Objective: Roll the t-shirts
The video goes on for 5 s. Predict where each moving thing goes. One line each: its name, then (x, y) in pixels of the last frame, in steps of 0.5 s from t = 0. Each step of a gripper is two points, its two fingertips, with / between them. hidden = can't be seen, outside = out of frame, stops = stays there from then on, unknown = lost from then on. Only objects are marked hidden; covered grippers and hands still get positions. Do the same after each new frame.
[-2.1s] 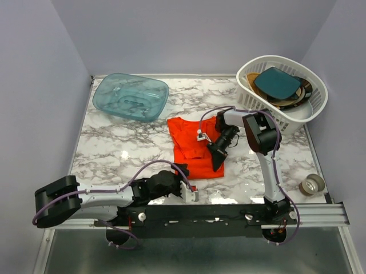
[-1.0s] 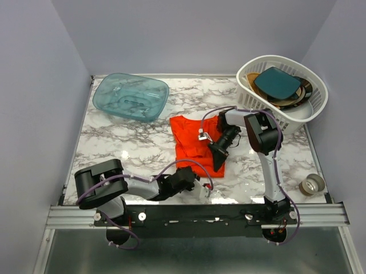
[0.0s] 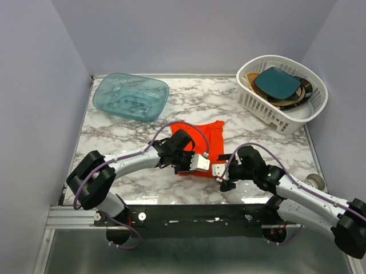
orange t-shirt: (199, 149) (199, 149) (200, 151) (201, 155) stops
robot's left gripper: (192, 172)/(192, 172) (192, 170)/(192, 170) (190, 170)/(190, 170) (190, 167)/(190, 167) (190, 162)/(190, 162) (187, 164)/(187, 165) (173, 146)/(175, 151) (192, 174)/(190, 189) (192, 169)/(191, 185) (195, 166)/(194, 178) (190, 165)/(189, 169)
robot's right gripper: (217, 181)/(216, 161) (214, 182)/(212, 165) (213, 172)/(213, 170) (216, 173)/(216, 172) (217, 171)/(216, 170) stops

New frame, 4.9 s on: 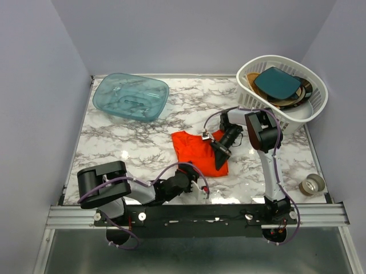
orange t-shirt: (201, 155) (203, 155) (204, 158) (208, 162) (207, 161) (206, 162) (207, 165) stops
robot's left gripper: (191, 163)/(190, 172) (190, 165)/(190, 165) (188, 170)/(188, 170) (192, 175)/(192, 175) (193, 171)/(193, 171) (192, 172)/(192, 172) (194, 175)/(194, 175) (196, 172)/(196, 172) (195, 170)/(195, 170) (186, 156)/(186, 158) (186, 150)/(185, 163)
robot's right gripper: (217, 170)/(217, 170) (215, 168)/(219, 171) (229, 163)/(231, 147) (219, 187)/(217, 166) (216, 189)/(214, 169) (217, 176)/(217, 174) (222, 179)/(222, 178) (223, 179)/(223, 178) (222, 178)/(222, 178) (221, 174)/(221, 174) (220, 171)/(221, 172)

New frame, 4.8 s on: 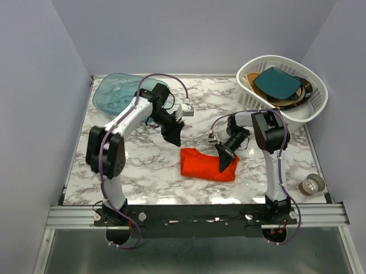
robot's left gripper: (180, 140)/(181, 147) (190, 166)/(188, 182) (195, 169)/(193, 182) (200, 163)/(198, 173) (197, 159)/(197, 160) (192, 169)/(192, 169) (198, 172)/(198, 172) (197, 173)/(197, 173) (193, 174)/(193, 174) (191, 175)/(191, 175) (194, 173)/(194, 174)
robot's right gripper: (221, 172)/(221, 172) (220, 171)/(220, 171) (220, 170)/(220, 170) (220, 170)/(220, 170) (216, 165)/(220, 168) (229, 163)/(234, 148) (225, 185)/(223, 163) (222, 185)/(220, 165) (217, 181)/(216, 165) (216, 181)/(215, 180) (220, 180)/(220, 179)

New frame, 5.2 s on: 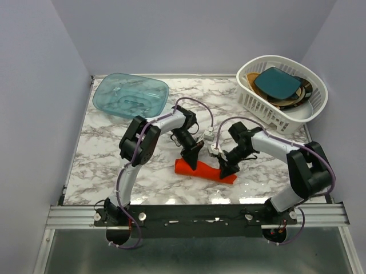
orange t-shirt: (205, 171) (208, 168) (210, 166) (212, 164) (212, 164) (213, 162) (215, 158) (213, 159) (200, 163) (181, 140) (155, 86)
robot's left gripper: (195, 169)/(195, 169) (197, 152)/(197, 152) (189, 118)/(192, 126) (190, 156)/(187, 170) (212, 160)/(208, 173) (218, 163)/(213, 173) (221, 161)/(218, 167) (219, 166)/(217, 169) (202, 166)/(202, 170) (192, 145)/(192, 149) (157, 76)/(159, 79)
robot's right gripper: (221, 177)/(220, 176) (220, 166)/(220, 166) (226, 170)/(226, 170) (225, 170)/(225, 170) (225, 170)/(225, 170) (225, 170)/(225, 170) (225, 169)/(225, 169) (225, 167)/(226, 169) (227, 161)/(227, 154) (235, 163)/(236, 149) (237, 160)/(241, 147)

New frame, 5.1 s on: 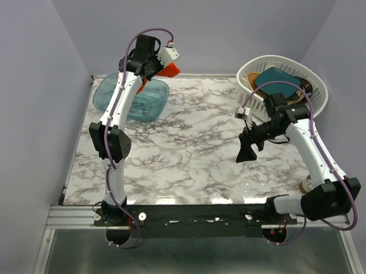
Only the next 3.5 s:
orange t-shirt: (150, 75) (136, 80) (134, 80) (137, 84) (136, 90) (136, 91) (137, 95) (138, 95)
robot's left gripper: (149, 69)/(151, 72) (132, 76)/(134, 79) (138, 79)/(138, 82) (141, 84)/(141, 87) (140, 94)/(140, 97) (140, 94)/(140, 97) (133, 74)/(137, 92) (126, 66)/(139, 83)
robot's right gripper: (236, 160)/(241, 147) (234, 143)/(240, 135) (236, 147)/(242, 139) (235, 149)/(242, 142) (235, 149)/(241, 143) (235, 149)/(241, 143) (233, 141)/(239, 133) (235, 132)/(243, 120)

